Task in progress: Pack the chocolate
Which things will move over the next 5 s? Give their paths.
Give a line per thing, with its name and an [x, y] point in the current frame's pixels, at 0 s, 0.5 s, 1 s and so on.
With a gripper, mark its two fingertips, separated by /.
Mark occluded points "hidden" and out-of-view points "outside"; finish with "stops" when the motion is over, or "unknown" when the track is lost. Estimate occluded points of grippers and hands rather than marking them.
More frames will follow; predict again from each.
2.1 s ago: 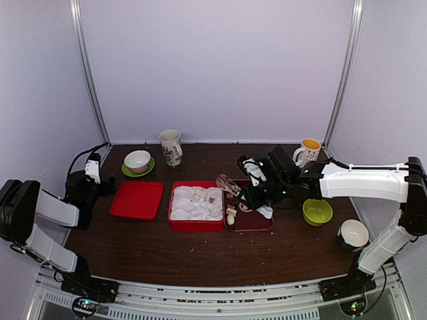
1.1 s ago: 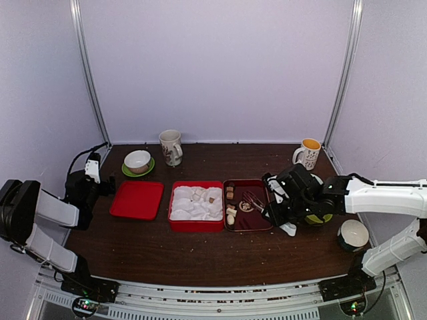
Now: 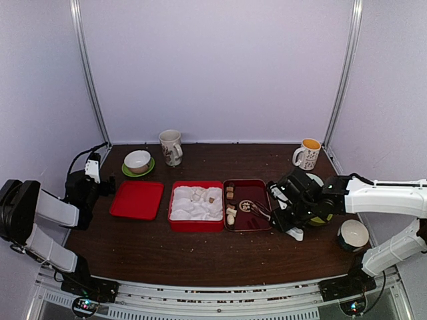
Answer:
metal tongs with white handle: [277, 221] [276, 225] [270, 227] [261, 227] [259, 230] [257, 233] [268, 222] [262, 228] [256, 232] [257, 228] [266, 220]
white oval chocolate: [230, 219] [230, 219] [230, 219] [230, 219] [230, 219] [230, 219] [230, 219] [230, 219] [231, 219] [234, 217] [242, 213]
right gripper: [271, 223]/[277, 215] [272, 227]/[277, 219] [266, 229]/[271, 221] [258, 231]/[263, 221] [254, 232]/[259, 223] [252, 234]/[258, 225] [264, 224]/[270, 216] [257, 230]/[263, 222] [251, 235]/[257, 226] [252, 231]/[258, 223] [261, 223]/[267, 215]

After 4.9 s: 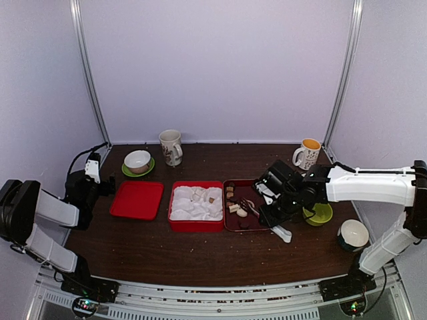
metal tongs with white handle: [265, 219] [271, 225] [278, 231] [272, 230] [269, 233] [262, 224] [252, 208] [219, 190] [200, 189] [200, 196] [201, 200]
dark round chocolate: [244, 225] [244, 225] [244, 225] [244, 225] [245, 223] [238, 209] [226, 190] [196, 168] [180, 169] [182, 178] [183, 185]
right gripper: [260, 222]/[266, 214] [266, 227]/[272, 219] [272, 235]/[277, 226] [266, 234]/[270, 224] [263, 236]/[269, 226] [257, 227]/[263, 218] [248, 211]/[255, 203] [215, 193]/[223, 186] [196, 193]/[204, 185] [197, 199]/[204, 191] [197, 203]/[204, 195]

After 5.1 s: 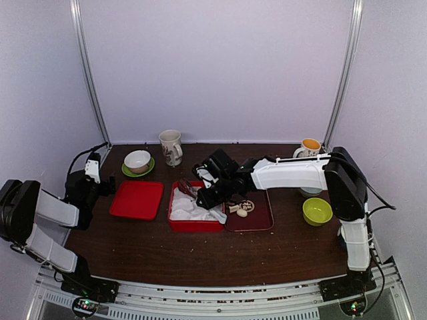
metal tongs with white handle: [201, 201] [200, 200] [200, 200] [199, 198] [198, 197] [202, 188] [214, 187] [229, 190] [243, 196] [254, 206] [264, 214]
dark round chocolate: [183, 186] [182, 187] [181, 188] [178, 192] stops
right gripper: [197, 203]/[204, 195] [197, 203]/[203, 195] [196, 203]/[202, 194] [194, 201]/[201, 192] [193, 200]/[200, 191] [197, 192]/[204, 183] [210, 192]/[217, 182] [224, 196]/[232, 186] [238, 201]/[246, 190] [249, 210]/[257, 200] [259, 217]/[266, 208]

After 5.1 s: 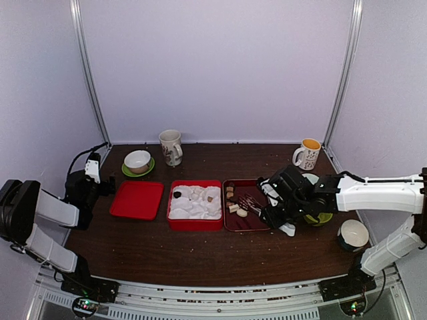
white oval chocolate: [242, 213] [242, 213] [242, 213] [240, 211] [242, 210] [242, 210] [241, 208] [242, 208] [243, 208] [242, 206] [235, 199]

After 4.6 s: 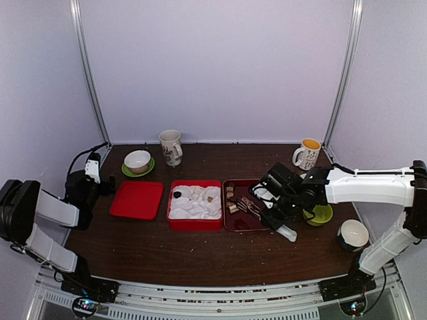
metal tongs with white handle: [266, 219] [258, 212] [248, 213] [239, 213] [238, 213] [237, 213] [236, 213] [234, 210] [234, 209] [240, 202] [255, 202]
white oval chocolate: [242, 205] [232, 197] [223, 198] [214, 199] [213, 199] [212, 199] [211, 199] [210, 200] [211, 206] [211, 209] [211, 209]
right gripper: [261, 221]/[267, 213] [254, 215]/[260, 207] [244, 215]/[250, 207] [234, 215]/[240, 207] [233, 215]/[239, 207] [233, 215]/[239, 207] [231, 215]/[237, 207] [229, 213]/[236, 205] [229, 212]/[236, 203] [235, 206]/[242, 196] [251, 206]/[260, 198]

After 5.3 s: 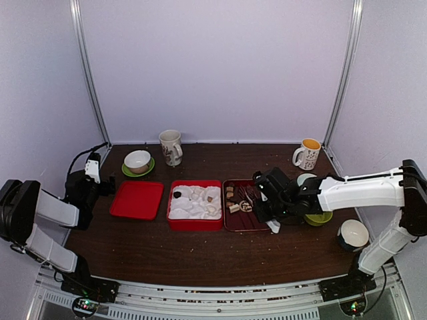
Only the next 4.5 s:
right gripper: [254, 214]/[264, 209] [253, 220]/[264, 216] [251, 224]/[266, 220] [250, 221]/[266, 216] [251, 220]/[267, 216] [254, 226]/[268, 222] [256, 230]/[269, 226] [257, 229]/[268, 225] [260, 223]/[270, 219] [264, 216]/[273, 211]

